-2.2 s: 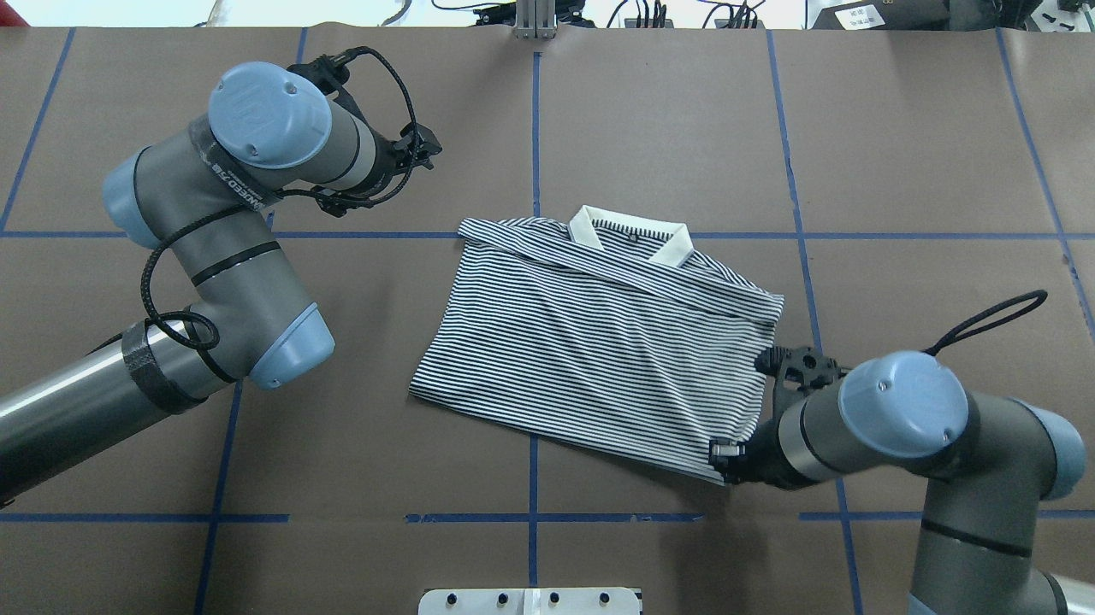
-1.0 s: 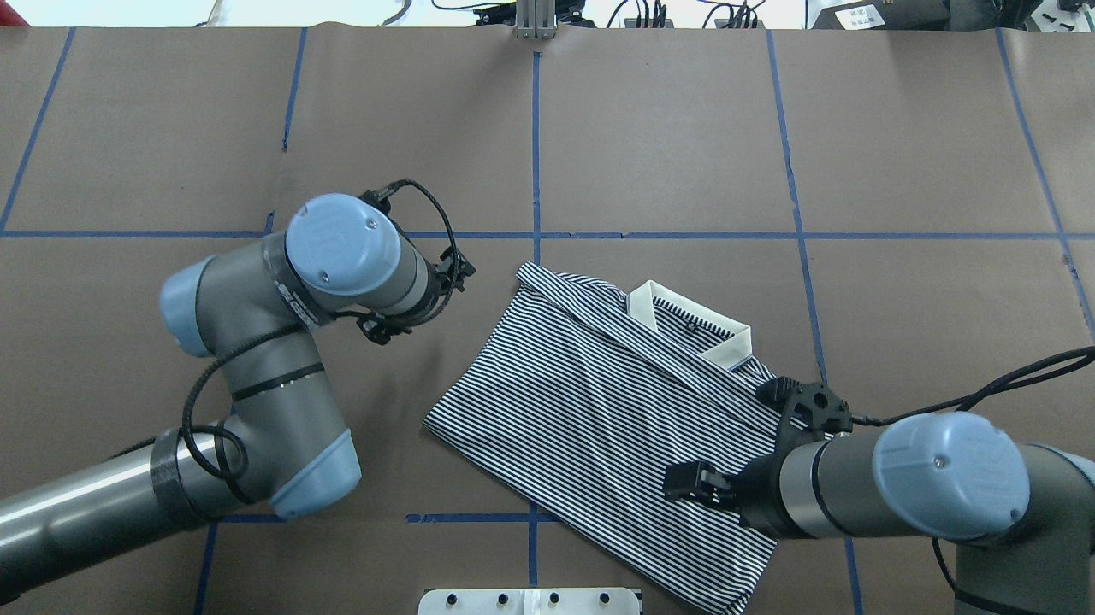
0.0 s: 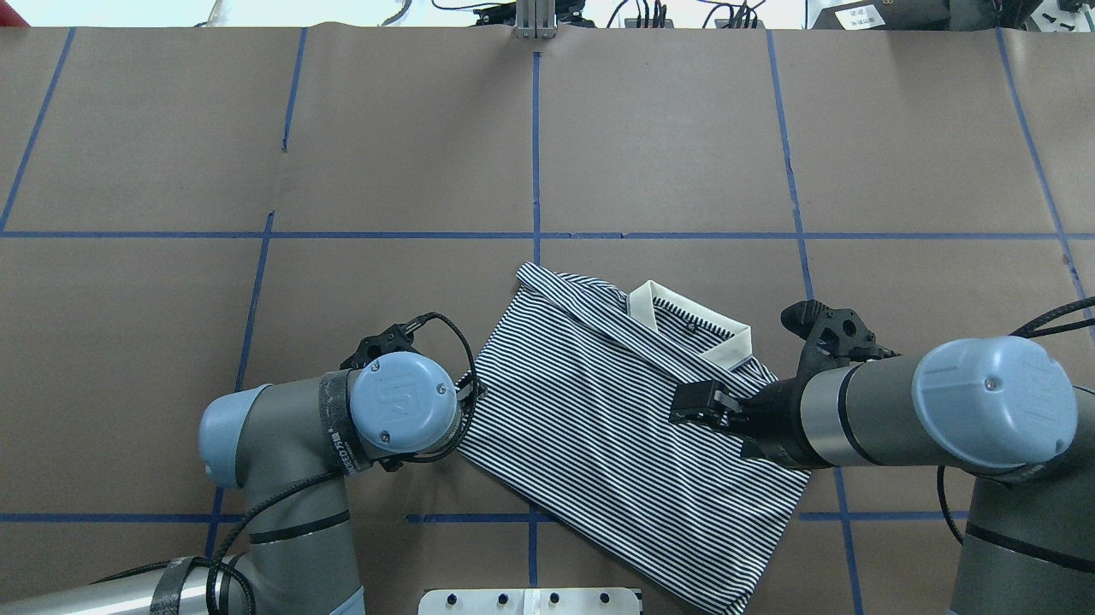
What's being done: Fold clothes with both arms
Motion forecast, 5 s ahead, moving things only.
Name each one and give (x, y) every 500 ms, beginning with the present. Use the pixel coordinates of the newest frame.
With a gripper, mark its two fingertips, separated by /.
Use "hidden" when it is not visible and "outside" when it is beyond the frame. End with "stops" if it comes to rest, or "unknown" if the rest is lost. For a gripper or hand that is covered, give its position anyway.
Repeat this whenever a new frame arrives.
striped polo shirt: (619, 430) (619, 430) (619, 429) (600, 412) (563, 373) (540, 334) (527, 311) stops
robot's left gripper: (418, 443)/(464, 405) (416, 434)/(458, 399) (435, 406)/(437, 404) (415, 339)/(416, 338) (406, 250)/(407, 249) (444, 167)/(445, 167) (444, 133)/(445, 132) (442, 126)/(468, 109) (407, 148)/(458, 120) (350, 181)/(408, 160) (324, 192)/(385, 172)
robot's right gripper: (674, 416)/(739, 447) (675, 413)/(741, 444) (675, 413)/(740, 445) (669, 412)/(734, 443) (666, 409)/(731, 441) (666, 409)/(731, 440) (666, 410)/(731, 441) (668, 406)/(732, 437) (650, 398)/(716, 421) (587, 390)/(656, 400) (547, 402)/(615, 399)

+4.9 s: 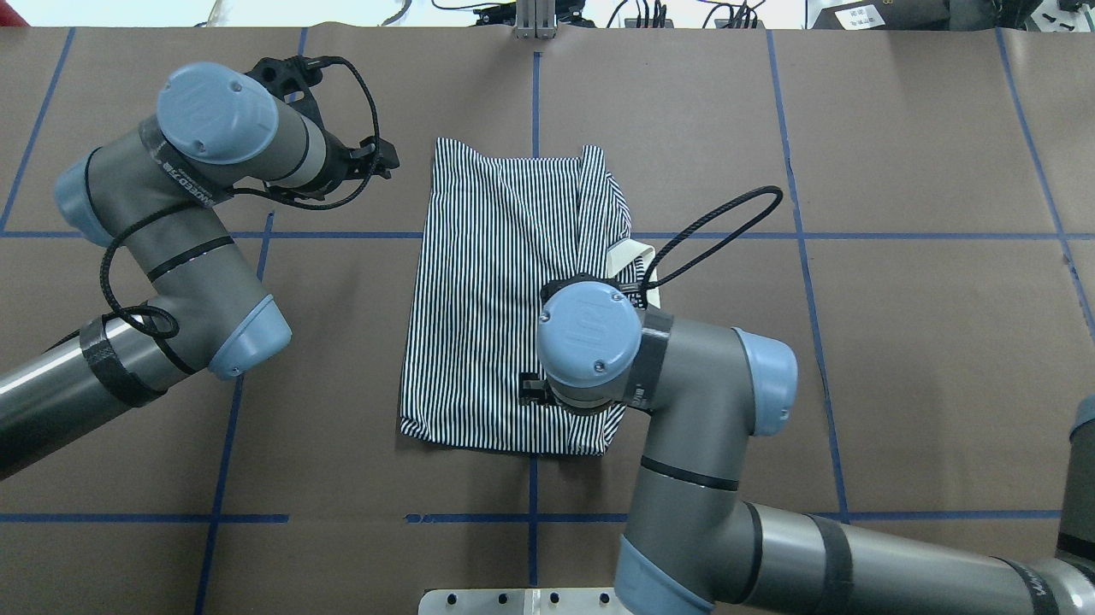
robot's right gripper: (551, 400)/(619, 399) (543, 416)/(608, 407) (560, 429)/(624, 416) (567, 437)/(631, 424) (581, 441)/(644, 425) (624, 444)/(688, 427) (660, 435)/(726, 416) (596, 382)/(660, 363) (572, 358)/(633, 339) (584, 358)/(644, 340) (615, 346)/(675, 327)

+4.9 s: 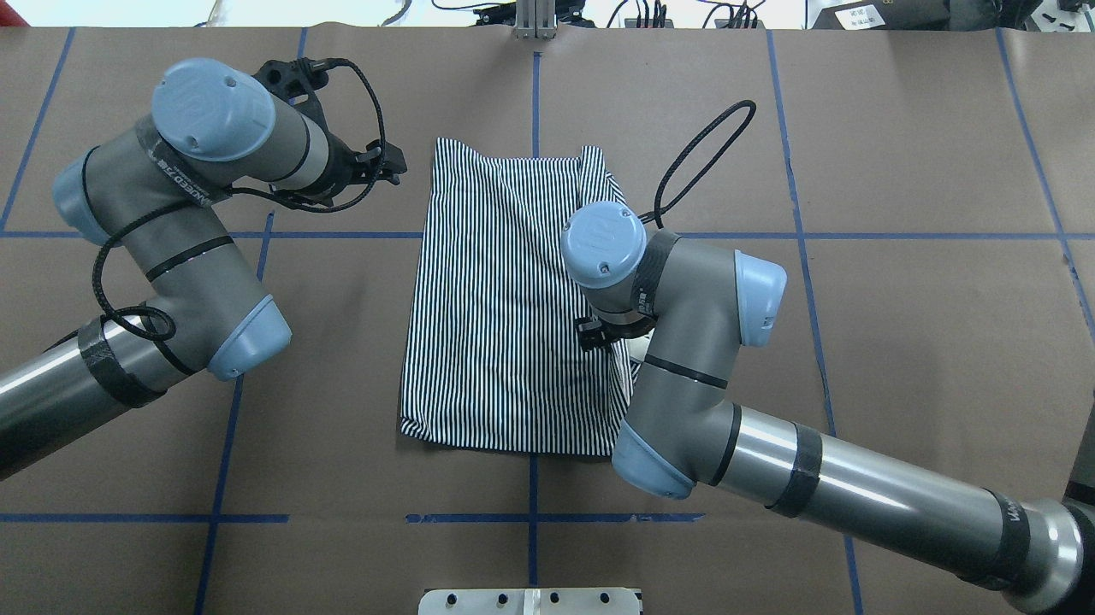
striped polo shirt: (525, 306) (544, 307) (553, 309) stops
robot's left gripper: (333, 198)/(394, 178) (336, 197)/(397, 177) (336, 197)/(397, 177) (336, 201)/(396, 181) (334, 200)/(395, 180) (336, 198)/(397, 178) (344, 201)/(405, 180) (364, 279)/(424, 248) (408, 413)/(465, 373) (425, 436)/(477, 398) (431, 436)/(479, 401)
robot's right gripper: (610, 347)/(669, 329) (678, 339)/(738, 318) (662, 316)/(722, 293) (598, 255)/(655, 234) (608, 239)/(662, 217) (641, 214)/(694, 189) (682, 191)/(735, 164) (658, 204)/(716, 186) (651, 228)/(712, 219) (643, 232)/(706, 224) (642, 232)/(705, 224)

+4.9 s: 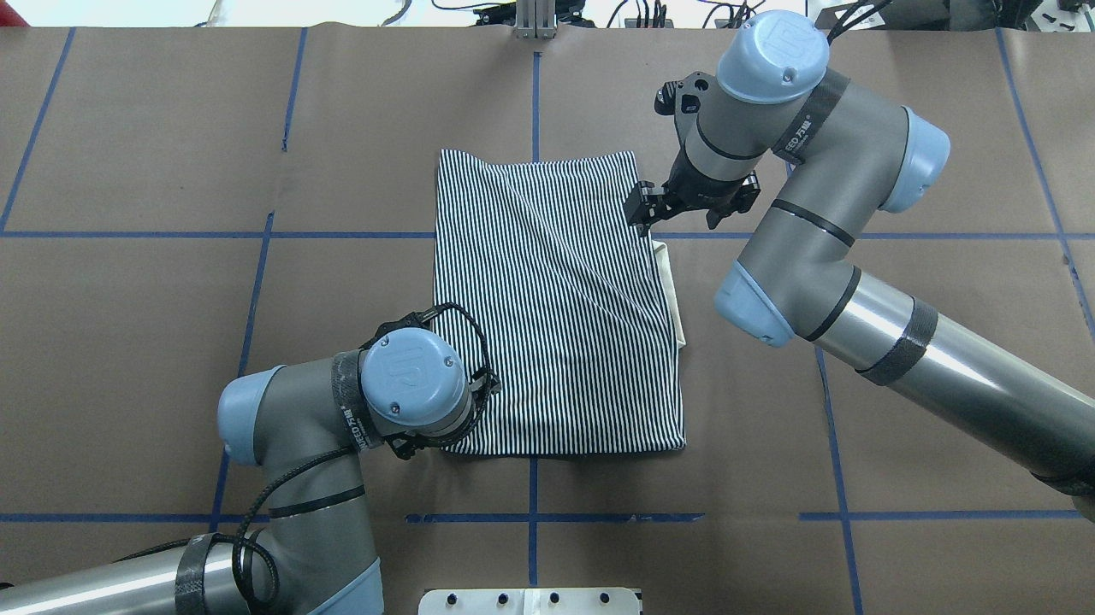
robot's left gripper: (430, 436)/(479, 401) (435, 436)/(479, 403) (438, 436)/(478, 407) (452, 429)/(465, 420) (455, 426)/(456, 425) (440, 431)/(442, 430) stops
robot's right gripper: (642, 232)/(705, 224) (643, 233)/(706, 225) (643, 234)/(706, 226) (646, 236)/(708, 229) (644, 237)/(707, 230) (624, 249)/(689, 252) (577, 305)/(638, 337) (568, 368)/(618, 413) (582, 400)/(629, 448) (587, 413)/(633, 461) (587, 410)/(633, 457)

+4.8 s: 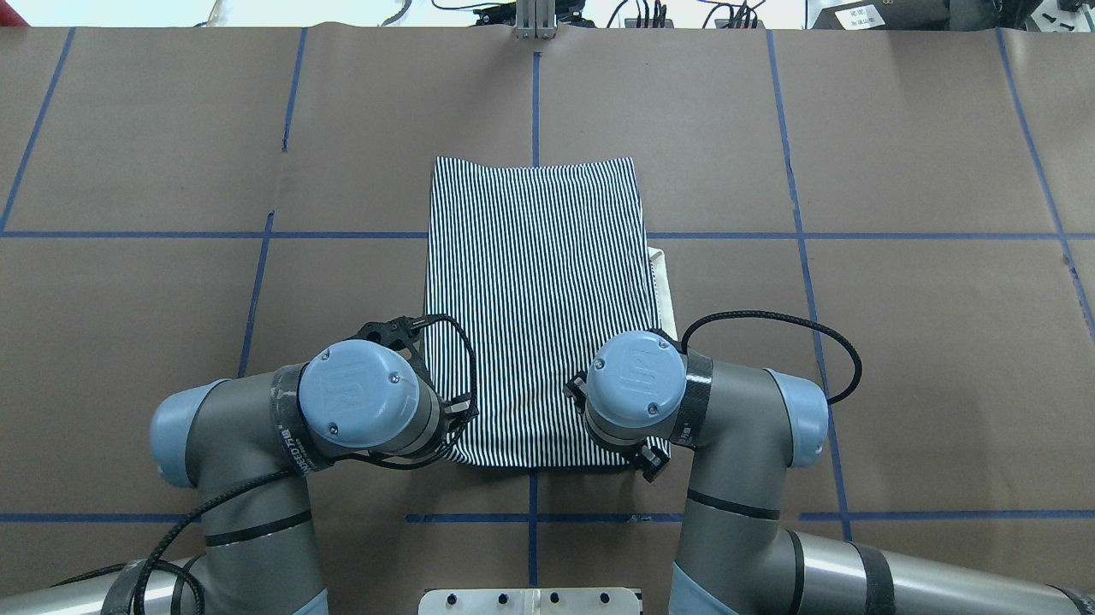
striped polo shirt: (544, 318) (544, 318) (544, 318) (541, 319) (541, 319) (539, 332) (536, 364) (534, 354) (535, 318) (535, 300) (534, 284)
robot's left gripper: (438, 433)/(439, 432) (438, 433)/(440, 432) (437, 433)/(438, 432) (434, 433)/(436, 432) (438, 433)/(439, 432) (434, 436)/(436, 435) (432, 474)/(434, 473) (430, 474)/(432, 473) (426, 390)/(428, 389) (423, 342)/(424, 341) (399, 221)/(408, 216)
robot's right gripper: (586, 412)/(633, 460) (590, 408)/(637, 455) (592, 410)/(635, 454) (596, 424)/(611, 440) (597, 427)/(600, 431) (594, 430)/(597, 433) (593, 471)/(596, 475) (595, 451)/(599, 454) (607, 372)/(611, 375) (588, 311)/(592, 314) (582, 208)/(591, 216)

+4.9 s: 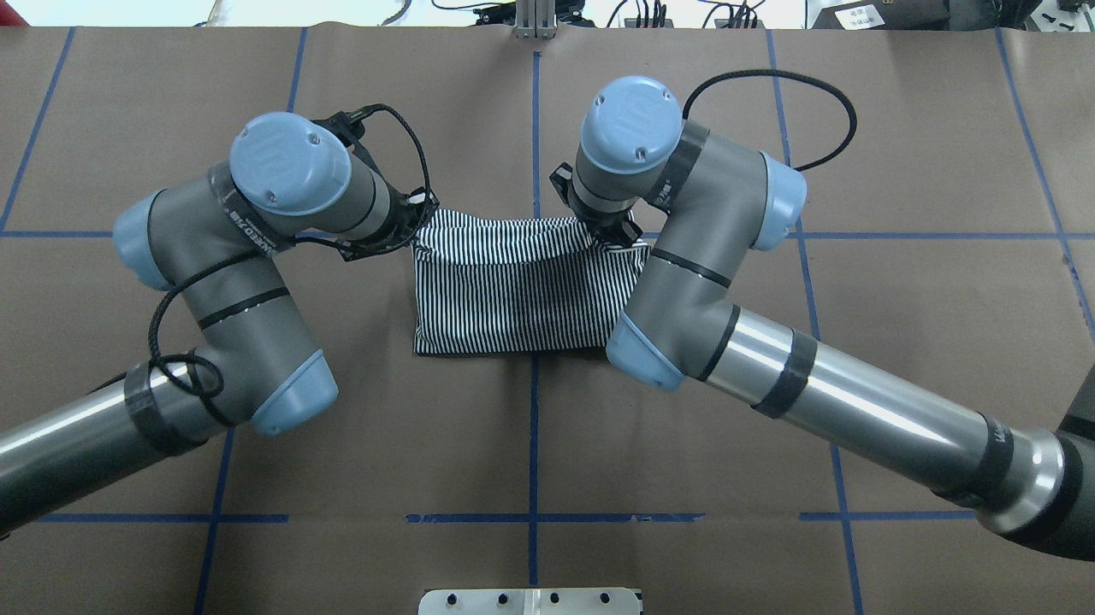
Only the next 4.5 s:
robot's left gripper: (404, 235)/(411, 232) (352, 177)/(398, 151) (347, 179)/(404, 148) (393, 227)/(447, 192) (453, 241)/(502, 203) (466, 236)/(513, 200) (465, 224)/(511, 188) (417, 156)/(464, 125) (338, 109)/(389, 83) (120, 55)/(185, 49)
robot's right gripper: (584, 222)/(590, 227) (585, 144)/(625, 175) (581, 144)/(635, 175) (618, 141)/(680, 159) (686, 114)/(750, 128) (712, 107)/(776, 121) (720, 103)/(785, 117) (738, 117)/(803, 131) (798, 132)/(863, 142) (980, 150)/(1045, 147)

